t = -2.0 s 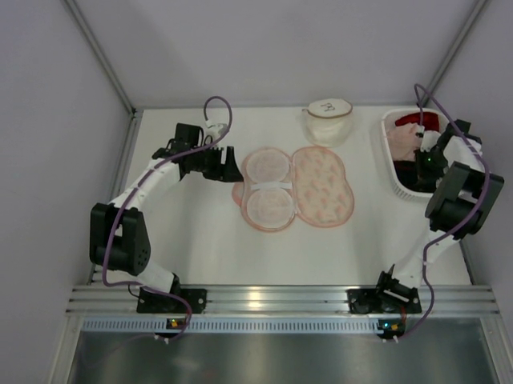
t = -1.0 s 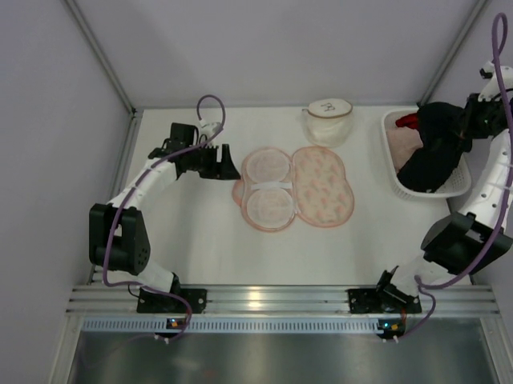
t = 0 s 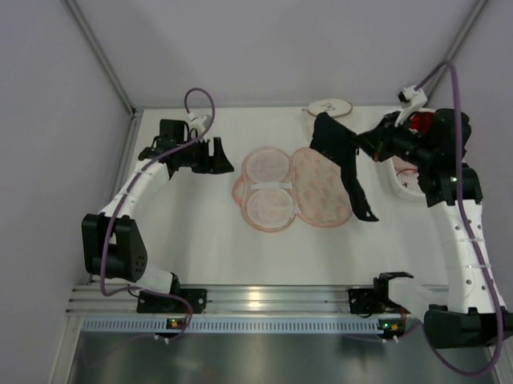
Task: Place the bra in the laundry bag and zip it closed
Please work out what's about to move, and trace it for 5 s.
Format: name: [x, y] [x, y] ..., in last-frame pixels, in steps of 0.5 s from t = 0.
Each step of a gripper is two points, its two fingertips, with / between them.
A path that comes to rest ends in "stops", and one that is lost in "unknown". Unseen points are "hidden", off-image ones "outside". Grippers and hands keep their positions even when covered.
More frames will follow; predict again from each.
black bra: [341, 156] [299, 176] [280, 182] [276, 185] [272, 184] [269, 182] [268, 182] [265, 197] [265, 203] [264, 203] [258, 213]
pink patterned laundry bag: [294, 189] [294, 189] [294, 189] [294, 189] [294, 189] [294, 189] [294, 189] [295, 191] [295, 192] [293, 192] [287, 199]
robot's left gripper: [217, 168]/[233, 169] [215, 167]/[231, 168] [215, 167]/[231, 168] [230, 176]/[243, 186] [274, 197]/[282, 214] [287, 193]/[296, 212] [286, 195]/[291, 205] [281, 222]/[282, 226] [264, 181]/[272, 194] [241, 157]/[251, 164] [237, 168]/[246, 174]
robot's right gripper: [353, 137]/[353, 137] [307, 160]/[307, 160] [273, 150]/[275, 150] [300, 147]/[308, 147] [318, 194]/[324, 194] [319, 200]/[325, 200] [320, 201]/[326, 201] [322, 201]/[327, 200] [315, 184]/[320, 183] [292, 174]/[297, 173] [276, 183]/[281, 181]

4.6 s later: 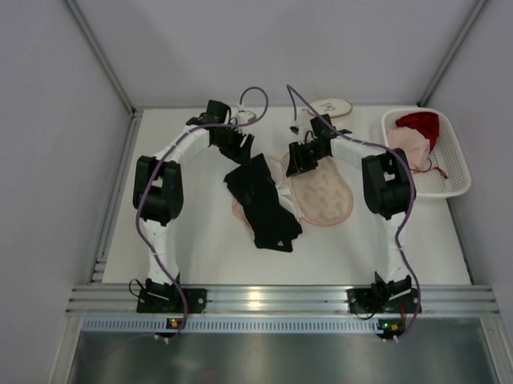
black bra: [263, 203] [256, 217] [255, 219] [254, 222] [253, 223] [253, 223] [255, 223] [258, 222] [258, 223] stops
pink patterned laundry bag: [293, 192] [285, 202] [284, 204] [283, 207] [283, 208] [282, 209] [282, 210] [281, 212] stops
robot's left gripper: [239, 157]/[250, 163] [235, 176]/[244, 182] [223, 175]/[233, 181] [230, 180]/[230, 180] [228, 172]/[236, 176] [229, 181]/[233, 183] [240, 175]/[240, 175] [255, 172]/[255, 172] [248, 169]/[255, 174] [255, 193]/[256, 193] [251, 206]/[252, 206]
robot's right gripper: [287, 177]/[292, 175] [275, 184]/[279, 182] [274, 186]/[279, 185] [274, 188]/[278, 187] [274, 190]/[278, 189] [274, 190]/[278, 189] [274, 190]/[277, 190] [274, 193]/[277, 192] stops

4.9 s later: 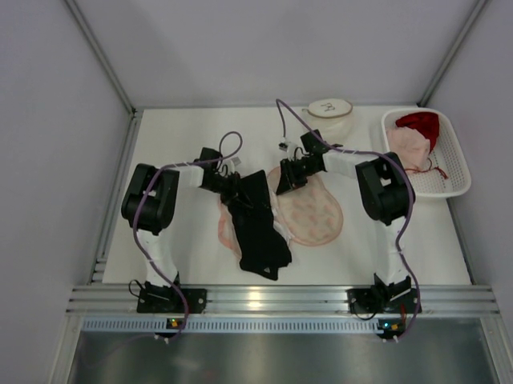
robot's left gripper: [252, 207]/[252, 207] [247, 189]/[252, 189] [249, 253]/[246, 267] [265, 279]/[257, 291] [272, 278]/[264, 290] [277, 273]/[271, 285] [273, 276]/[271, 281] [275, 283]/[275, 283] [274, 282]/[274, 282] [274, 217]/[274, 217] [254, 217]/[255, 219]
robot's right gripper: [276, 195]/[279, 194] [279, 195]/[282, 194] [289, 180]/[293, 179] [299, 176]/[310, 172] [299, 177]/[312, 174] [303, 136]/[314, 148] [290, 129]/[298, 149] [288, 123]/[295, 144] [287, 150]/[298, 166] [293, 155]/[305, 164] [294, 169]/[307, 172]

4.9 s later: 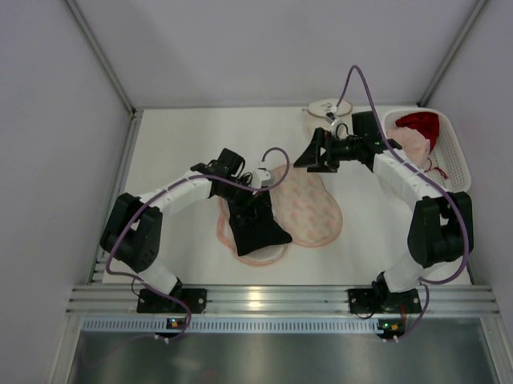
robot's left gripper: [255, 217]/[256, 218] [252, 194]/[255, 200] [256, 191]/[259, 196] [255, 208]/[255, 208] [257, 190]/[260, 197] [260, 193]/[265, 202] [260, 206]/[261, 208] [261, 208]/[261, 208] [261, 212]/[261, 212] [248, 203]/[252, 209] [204, 191]/[211, 193]
robot's right gripper: [294, 166]/[306, 170] [298, 188]/[310, 186] [302, 194]/[312, 192] [302, 196]/[312, 194] [304, 198]/[314, 196] [303, 193]/[313, 191] [303, 196]/[312, 195] [302, 196]/[311, 194] [285, 199]/[291, 198] [300, 188]/[309, 187] [324, 194]/[335, 191]

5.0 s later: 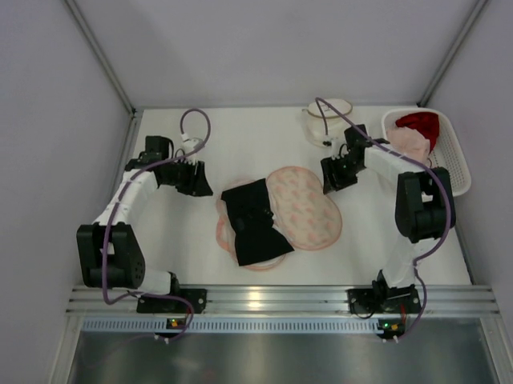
black bra: [254, 223] [254, 223] [254, 223] [258, 222] [269, 218] [265, 221] [262, 224] [261, 224] [260, 222] [255, 217] [252, 214]
pink patterned laundry bag: [279, 218] [279, 218] [279, 218] [282, 215] [289, 208] [272, 213] [262, 217] [261, 217] [260, 216] [258, 213] [256, 211]
robot's left gripper: [206, 191]/[213, 193] [200, 194]/[208, 195] [201, 194]/[208, 195] [200, 192]/[208, 194] [201, 194]/[209, 195] [204, 199]/[212, 199] [209, 206]/[216, 204] [213, 210]/[219, 208] [230, 224]/[231, 223] [233, 201]/[237, 198] [224, 187]/[232, 187]
robot's right gripper: [324, 193]/[335, 190] [328, 196]/[328, 196] [325, 197]/[330, 195] [328, 196]/[328, 196] [315, 180]/[315, 180] [261, 196]/[261, 196] [241, 215]/[245, 216] [262, 189]/[265, 188] [270, 216]/[271, 216] [265, 220]/[268, 219] [263, 204]/[274, 199]

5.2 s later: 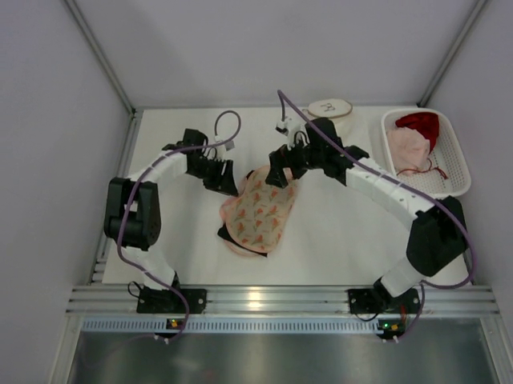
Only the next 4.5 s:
robot's left gripper: [230, 193]/[238, 194] [236, 201]/[242, 203] [237, 202]/[237, 202] [237, 202]/[237, 202] [226, 192]/[236, 194] [244, 194]/[249, 215] [266, 226]/[260, 245] [278, 232]/[269, 244] [275, 238]/[266, 249] [268, 242]/[264, 248]
robot's right gripper: [267, 181]/[283, 166] [289, 179]/[309, 173] [287, 208]/[297, 212] [273, 211]/[279, 216] [272, 213]/[272, 213] stops

